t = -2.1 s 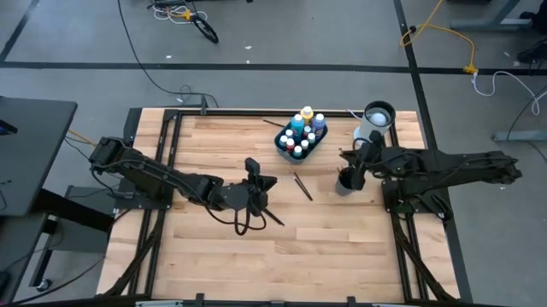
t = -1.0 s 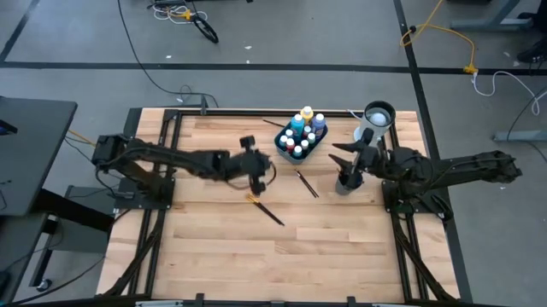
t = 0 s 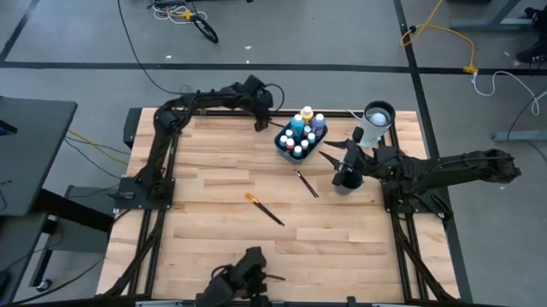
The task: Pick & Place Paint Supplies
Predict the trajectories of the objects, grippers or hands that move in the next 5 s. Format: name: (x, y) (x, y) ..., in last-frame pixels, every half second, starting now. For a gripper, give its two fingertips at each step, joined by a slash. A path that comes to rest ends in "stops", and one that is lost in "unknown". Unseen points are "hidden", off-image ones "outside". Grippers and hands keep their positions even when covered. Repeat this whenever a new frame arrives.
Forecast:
robot's left gripper: (271, 115)/(272, 121) (269, 122)/(269, 128) (262, 123)/(262, 125) (269, 123)/(267, 129) (268, 119)/(266, 127) (278, 109)/(278, 113) (269, 119)/(269, 119) (257, 126)/(257, 126) (266, 128)/(267, 132) (266, 123)/(269, 130) (265, 122)/(267, 129)

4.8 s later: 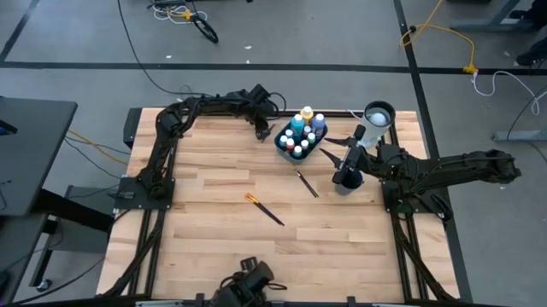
thin dark paintbrush: (270, 130) (269, 132) (269, 133) (268, 133) (268, 134) (266, 137) (262, 141) (251, 151) (251, 164) (257, 179) (263, 191)
robot's left gripper: (266, 123)/(268, 130) (265, 116)/(270, 122) (268, 124)/(270, 130) (264, 127)/(265, 133) (269, 135)/(270, 139) (259, 139)/(260, 144) (250, 145)/(250, 146) (233, 156)/(233, 156) (230, 167)/(230, 167) (241, 183)/(241, 183) (248, 188)/(248, 189)
robot's right gripper: (320, 148)/(324, 139) (318, 152)/(322, 142) (318, 152)/(322, 142) (318, 152)/(322, 142) (318, 152)/(322, 142) (318, 152)/(322, 142) (318, 152)/(322, 143) (318, 154)/(321, 145) (316, 166)/(317, 156) (316, 170)/(317, 160) (307, 184)/(307, 175)

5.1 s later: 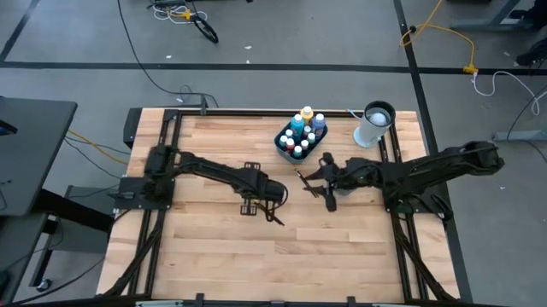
thin dark paintbrush: (264, 194) (263, 186) (259, 185) (259, 184) (259, 184) (259, 184) (259, 184) (261, 185) (275, 186) (303, 188) (291, 197)
robot's left gripper: (250, 189)/(250, 189) (257, 186)/(257, 187) (257, 189)/(257, 189) (257, 189)/(257, 189) (257, 189)/(257, 190) (258, 190)/(258, 190) (258, 191)/(258, 192) (258, 191)/(258, 192) (258, 190)/(258, 191) (259, 190)/(259, 191) (263, 185)/(262, 189)
robot's right gripper: (303, 188)/(303, 179) (283, 198)/(283, 189) (273, 189)/(274, 181) (271, 185)/(273, 178) (273, 189)/(273, 181) (272, 193)/(271, 185) (274, 188)/(274, 182) (278, 186)/(278, 186) (294, 187)/(294, 187) (328, 184)/(328, 184) (309, 184)/(309, 184)

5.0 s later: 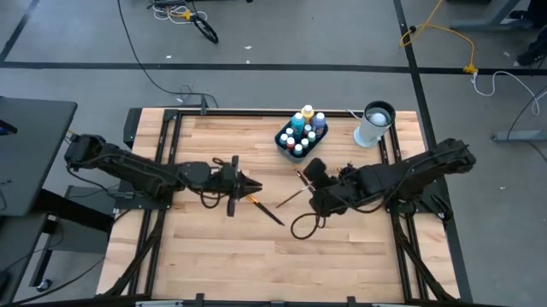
thin dark paintbrush: (292, 197) (265, 199) (261, 195) (258, 190) (256, 187) (257, 185) (258, 184) (258, 184) (258, 184) (258, 183) (284, 179)
robot's right gripper: (312, 184)/(312, 184) (277, 183)/(277, 183) (265, 176)/(265, 176) (265, 175)/(264, 175) (271, 173)/(270, 170) (290, 181)/(290, 176) (283, 184)/(284, 179) (268, 185)/(269, 173) (255, 190)/(255, 178) (255, 184)/(255, 182) (263, 186)/(263, 185)

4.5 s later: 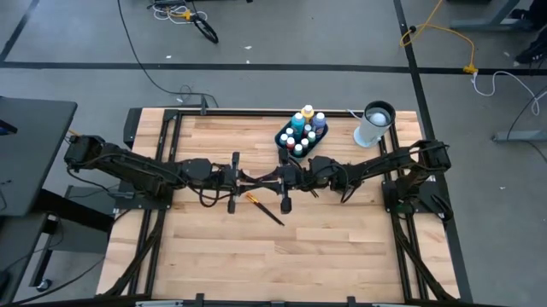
thin dark paintbrush: (258, 183) (286, 178) (314, 174) (337, 170) (340, 171) stops
robot's left gripper: (263, 184)/(263, 186) (263, 182)/(263, 187) (263, 182)/(263, 188) (263, 181)/(263, 187) (263, 181)/(263, 187) (263, 181)/(263, 187) (263, 181)/(263, 187) (263, 181)/(263, 187) (257, 187)/(257, 192) (254, 192)/(254, 197) (251, 192)/(251, 197)
robot's right gripper: (255, 184)/(255, 182) (264, 186)/(264, 185) (302, 174)/(302, 173) (330, 164)/(330, 163) (334, 168)/(335, 167) (335, 174)/(335, 173) (334, 177)/(335, 174) (332, 179)/(335, 171) (326, 181)/(328, 170) (318, 186)/(319, 176) (318, 188)/(318, 177)

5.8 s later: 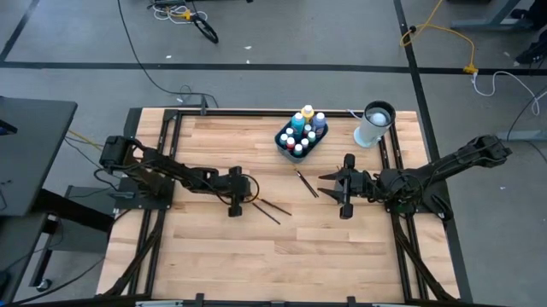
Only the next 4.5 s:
orange-tipped paintbrush: (270, 204) (271, 206) (274, 208) (275, 208) (281, 210) (290, 212) (298, 210) (305, 207) (307, 206) (309, 205)
robot's left gripper: (251, 195)/(251, 195) (253, 197)/(253, 197) (258, 193)/(257, 199) (257, 192)/(256, 201) (255, 200)/(255, 201) (269, 202)/(268, 202) (280, 194)/(280, 194) (286, 190)/(286, 190) (289, 188)/(289, 188) (291, 191)/(291, 191)
robot's right gripper: (317, 188)/(318, 177) (312, 196)/(312, 185) (295, 204)/(294, 193) (292, 205)/(292, 194) (292, 205)/(292, 194) (291, 202)/(291, 192) (292, 199)/(292, 191) (295, 204)/(294, 197) (296, 203)/(295, 201) (297, 203)/(297, 202)

